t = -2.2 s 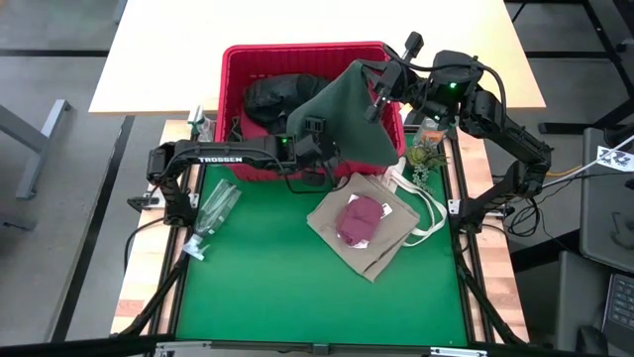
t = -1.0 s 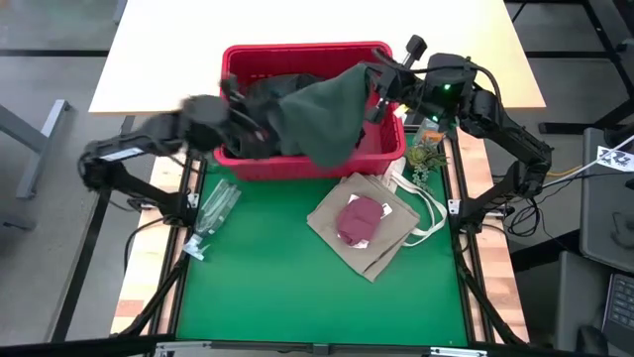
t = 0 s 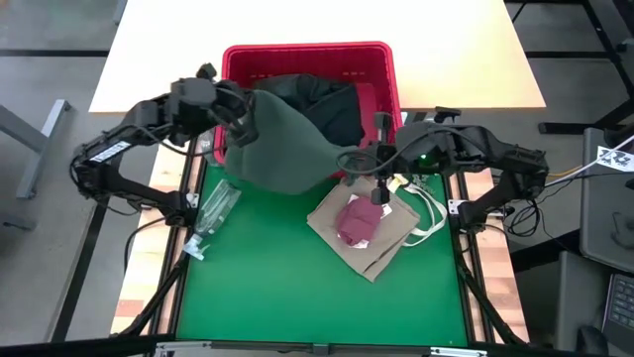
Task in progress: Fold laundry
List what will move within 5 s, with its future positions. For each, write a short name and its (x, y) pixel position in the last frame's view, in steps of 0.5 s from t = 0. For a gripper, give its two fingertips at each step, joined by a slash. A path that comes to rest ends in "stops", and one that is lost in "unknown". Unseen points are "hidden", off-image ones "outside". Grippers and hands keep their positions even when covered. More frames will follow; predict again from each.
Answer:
dark green shirt: (282, 145) (289, 162) (289, 162) (289, 162) (289, 162) (289, 162) (289, 161) (289, 160) stops
left gripper: (254, 115)/(254, 119) (267, 130)/(268, 148) (287, 179)/(283, 199) (305, 214)/(293, 230) (312, 226)/(300, 238) (307, 212)/(293, 218) (310, 200)/(297, 205) (315, 193)/(302, 197) (316, 187)/(303, 190) (305, 190)/(294, 194) (288, 185)/(278, 189)

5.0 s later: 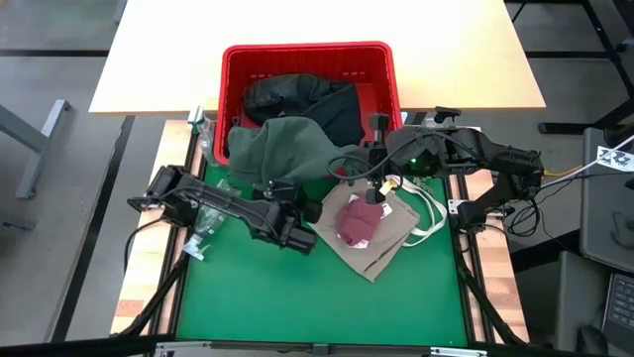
dark green shirt: (287, 156) (287, 158) (287, 158) (287, 158) (287, 156) (287, 155) (291, 160) (294, 176) (296, 197) (298, 218) (298, 224)
left gripper: (288, 185)/(278, 189) (273, 190)/(263, 194) (274, 192)/(265, 195) (271, 190)/(267, 192) (272, 182)/(269, 184) (275, 177)/(272, 179) (274, 188)/(271, 190) (266, 217)/(263, 219) (255, 253)/(252, 255) (243, 288)/(240, 290) (239, 303)/(236, 305)
right gripper: (347, 159)/(348, 163) (347, 163)/(348, 167) (347, 163)/(348, 167) (347, 163)/(348, 167) (347, 163)/(348, 167) (348, 164)/(349, 168) (354, 175)/(355, 179) (356, 204)/(357, 207) (352, 243)/(354, 247) (348, 283)/(351, 286) (346, 297)/(352, 303)

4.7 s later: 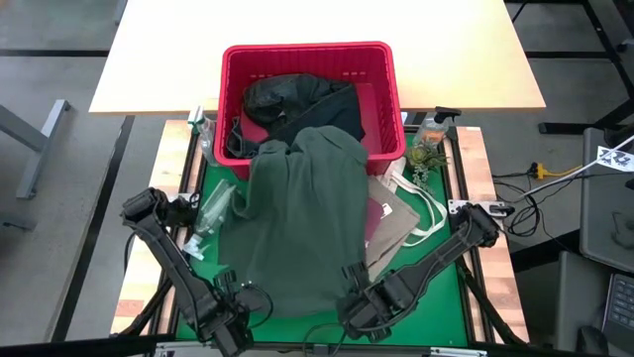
dark green shirt: (299, 226) (298, 222) (297, 220) (297, 220) (297, 220) (297, 220) (300, 223) (307, 231) (314, 239) (316, 247) (317, 255)
left gripper: (239, 302)/(236, 304) (239, 304)/(236, 306) (240, 304)/(237, 306) (240, 304)/(237, 306) (240, 304)/(237, 306) (240, 304)/(237, 306) (240, 307)/(237, 309) (240, 313)/(237, 315) (241, 319)/(238, 321) (242, 324)/(239, 326) (244, 327)/(241, 329)
right gripper: (347, 298)/(350, 301) (345, 296)/(353, 304) (349, 276)/(359, 291) (366, 221)/(371, 240) (377, 188)/(379, 205) (376, 196)/(377, 205) (385, 209)/(386, 213) (410, 230)/(411, 234) (434, 252)/(436, 255) (431, 261)/(434, 264) (428, 268)/(432, 273)

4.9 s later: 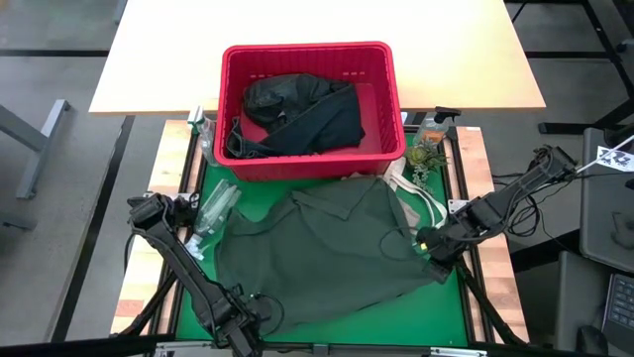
dark green shirt: (317, 254) (315, 258) (315, 258) (314, 258) (313, 258) (312, 258) (313, 259) (314, 269) (313, 267) (310, 255) (308, 243)
left gripper: (244, 327)/(241, 329) (244, 327)/(241, 329) (244, 327)/(241, 329) (244, 327)/(241, 329) (244, 327)/(241, 329) (244, 327)/(241, 329) (244, 328)/(241, 330) (244, 342)/(241, 344) (242, 336)/(239, 338) (238, 313)/(235, 315) (235, 290)/(232, 292)
right gripper: (429, 269)/(432, 272) (423, 263)/(434, 277) (414, 274)/(426, 288) (407, 292)/(422, 304) (396, 287)/(407, 299) (392, 289)/(398, 295) (395, 299)/(398, 302) (403, 318)/(406, 321) (399, 303)/(401, 306) (385, 263)/(387, 267) (371, 223)/(372, 227)

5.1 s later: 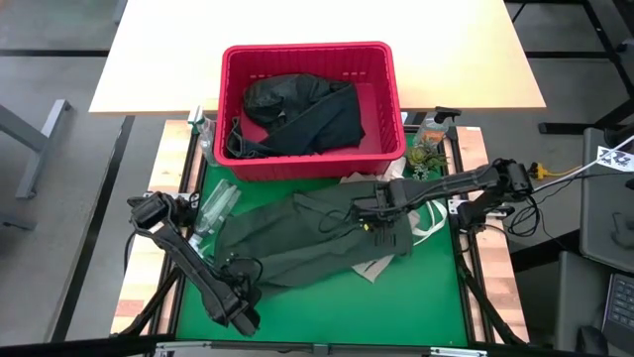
left gripper: (234, 286)/(231, 288) (236, 283)/(227, 288) (239, 282)/(225, 290) (241, 282)/(227, 290) (262, 286)/(247, 296) (274, 288)/(260, 299) (274, 285)/(260, 296) (270, 275)/(255, 286) (259, 263)/(245, 274) (251, 257)/(237, 268) (255, 263)/(241, 274)
right gripper: (369, 215)/(369, 219) (369, 214)/(369, 219) (368, 206)/(369, 223) (369, 200)/(372, 218) (356, 231)/(363, 249) (344, 247)/(353, 264) (334, 224)/(340, 240) (338, 217)/(344, 232) (350, 244)/(360, 259) (372, 258)/(384, 272) (393, 258)/(407, 269)

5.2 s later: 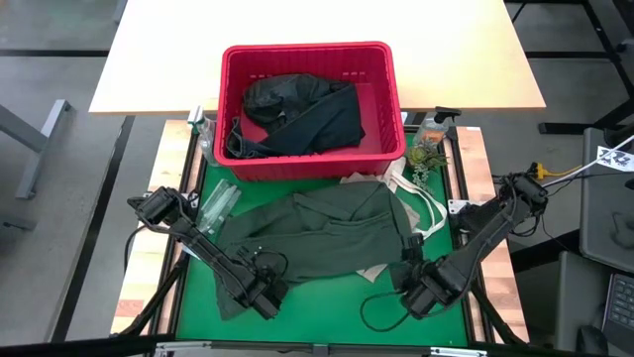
left gripper: (260, 268)/(246, 279) (261, 270)/(247, 281) (270, 278)/(256, 289) (267, 286)/(255, 295) (260, 293)/(253, 299) (255, 300)/(250, 304) (253, 304)/(249, 307) (251, 307)/(247, 310) (251, 308)/(244, 313) (255, 305)/(242, 314) (262, 295)/(248, 305)
right gripper: (400, 258)/(414, 267) (401, 252)/(415, 261) (400, 251)/(413, 260) (403, 251)/(413, 258) (406, 251)/(412, 256) (409, 251)/(413, 254) (411, 253)/(415, 256) (414, 256)/(418, 259) (414, 256)/(422, 262) (408, 250)/(421, 261) (388, 237)/(399, 251)

